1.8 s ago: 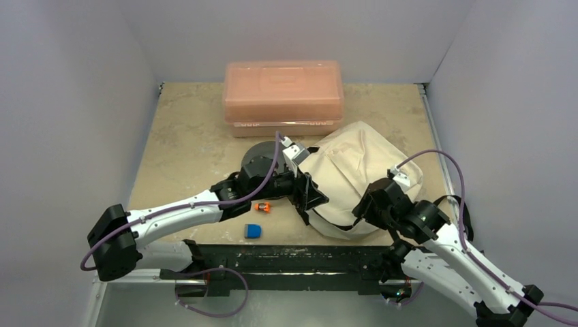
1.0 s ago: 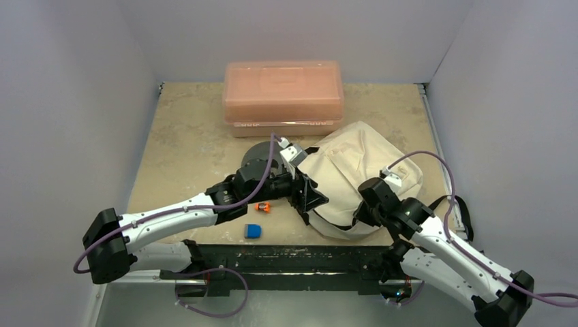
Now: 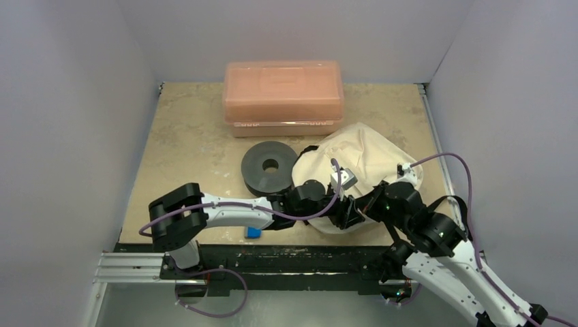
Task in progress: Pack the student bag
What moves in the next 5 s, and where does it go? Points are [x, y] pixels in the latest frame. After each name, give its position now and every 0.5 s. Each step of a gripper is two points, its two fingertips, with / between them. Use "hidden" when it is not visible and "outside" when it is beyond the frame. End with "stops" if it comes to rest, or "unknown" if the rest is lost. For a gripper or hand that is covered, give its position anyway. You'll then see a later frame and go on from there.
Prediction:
robot's left gripper: [357, 209]/[364, 217] [363, 211]/[364, 211] [356, 207]/[363, 212] [356, 203]/[362, 207] [360, 202]/[360, 202] [359, 205]/[359, 205] [359, 211]/[359, 211] [337, 204]/[337, 204] [332, 209]/[332, 209] [345, 213]/[345, 213] [341, 212]/[341, 212]
robot's right gripper: [355, 201]/[355, 201] [357, 201]/[357, 201] [355, 199]/[355, 199] [355, 197]/[355, 197] [358, 194]/[372, 201] [369, 205]/[380, 216] [370, 207]/[371, 207] [389, 198]/[389, 198] [393, 187]/[401, 197] [344, 197]/[365, 208] [348, 176]/[373, 161]

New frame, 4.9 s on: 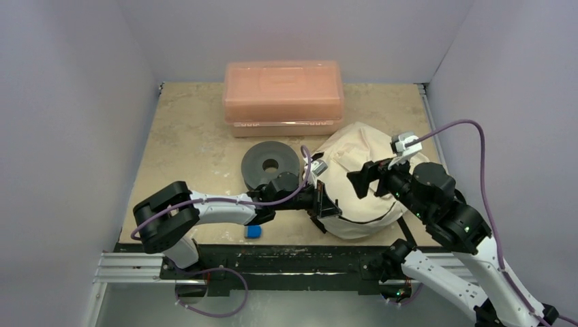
robot's left gripper: [341, 212]/[341, 212] [341, 211]/[341, 211] [340, 209]/[340, 209] [338, 206]/[338, 206] [303, 180]/[303, 180] [316, 181]/[316, 181] [325, 191]/[325, 191] [319, 187]/[319, 187] [321, 165]/[321, 165] [328, 160]/[328, 160] [317, 150]/[326, 153]
robot's right gripper: [348, 174]/[373, 163] [361, 225]/[368, 197] [346, 221]/[347, 203] [345, 213]/[345, 213] [349, 209]/[349, 209] [352, 221]/[354, 196] [328, 210]/[331, 189] [327, 204]/[327, 204] [339, 212]/[339, 212] [342, 219]/[342, 219] [330, 222]/[328, 209]

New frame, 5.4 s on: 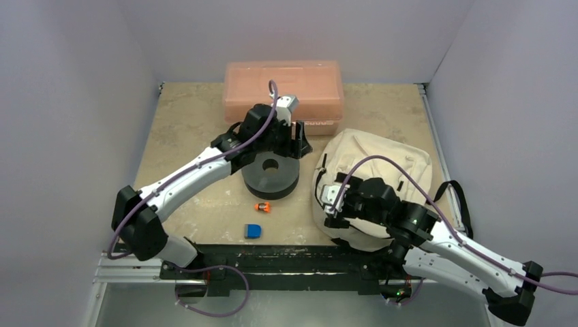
beige fabric backpack: [372, 189] [369, 188] [361, 187] stops
robot's left gripper: [297, 145]/[312, 149] [315, 198]/[323, 200] [305, 185]/[305, 185] [305, 188]/[305, 188] [303, 174]/[311, 178] [341, 192]/[347, 196] [345, 203]/[351, 206] [343, 200]/[349, 203] [340, 193]/[350, 199] [362, 173]/[372, 178] [363, 176]/[370, 178]
robot's right gripper: [327, 212]/[334, 183] [355, 166]/[379, 155] [371, 140]/[392, 147] [393, 176]/[401, 186] [392, 182]/[398, 189] [392, 187]/[392, 187] [381, 170]/[381, 170] [351, 162]/[351, 162] [355, 154]/[372, 161] [388, 167]/[403, 184] [382, 173]/[396, 188]

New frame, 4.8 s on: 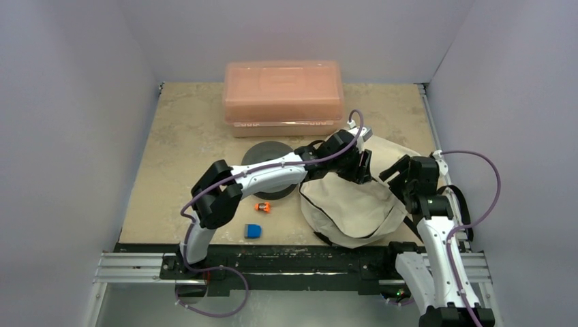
robot's left gripper: [361, 174]/[371, 179] [364, 175]/[372, 178] [370, 174]/[376, 176] [372, 177]/[374, 178] [370, 171]/[370, 171] [355, 147]/[360, 149] [382, 171]/[392, 179] [377, 174]/[387, 183] [379, 176]/[385, 183] [378, 176]/[378, 176] [377, 175]/[377, 175]
robot's right gripper: [383, 173]/[397, 189] [382, 176]/[394, 190] [382, 179]/[393, 192] [383, 180]/[393, 193] [387, 192]/[387, 193] [388, 193]/[388, 193] [402, 181]/[408, 192] [440, 173]/[446, 186] [438, 175]/[445, 187] [415, 176]/[423, 190] [382, 175]/[394, 189]

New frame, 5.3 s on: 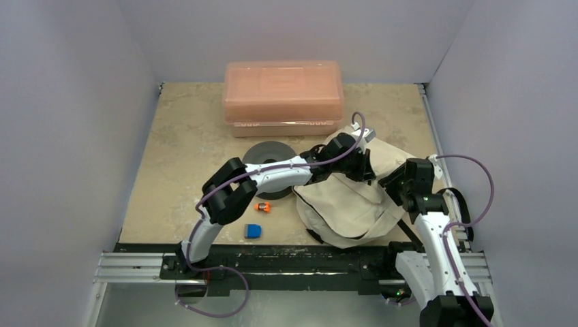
beige fabric backpack: [355, 188] [355, 188] [355, 188] [347, 178] [344, 174] [343, 174] [344, 176] [346, 179] stops
dark grey spool: [270, 169] [270, 169] [270, 169] [259, 161] [256, 158] stops
robot's left gripper: [376, 178]/[376, 178] [377, 180]/[377, 180] [357, 173]/[357, 173] [340, 155]/[340, 155] [346, 157]/[346, 157] [346, 159]/[346, 159] [338, 144]/[338, 144] [323, 136]/[324, 136] [342, 153]/[354, 157] [355, 164]/[356, 165] [351, 167]/[351, 167]
robot's right gripper: [381, 181]/[388, 190] [381, 182]/[388, 191] [385, 184]/[387, 188] [387, 178]/[393, 185] [352, 176]/[369, 184] [357, 181]/[357, 181] [364, 184]/[364, 184] [356, 176]/[372, 184] [361, 173]/[368, 177] [357, 188]/[360, 189] [353, 191]/[358, 194]

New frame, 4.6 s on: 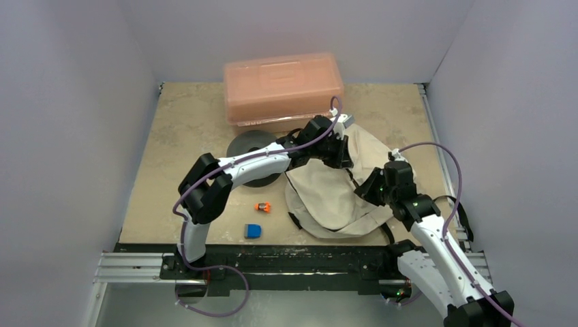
robot's left gripper: [354, 165]/[354, 165] [349, 168]/[353, 169] [345, 172]/[353, 175] [343, 177]/[352, 180] [349, 180]/[352, 181] [348, 185]/[351, 186] [345, 169]/[345, 169] [330, 147]/[330, 147] [320, 142]/[329, 144] [294, 144]/[306, 148] [296, 174]/[307, 176]
robot's right gripper: [356, 191]/[358, 192] [352, 190]/[359, 193] [352, 190]/[359, 193] [351, 190]/[358, 193] [352, 190]/[358, 193] [352, 190]/[357, 192] [354, 188]/[354, 188] [356, 185]/[356, 185] [344, 181]/[356, 185] [363, 157]/[378, 159] [351, 172]/[367, 170]

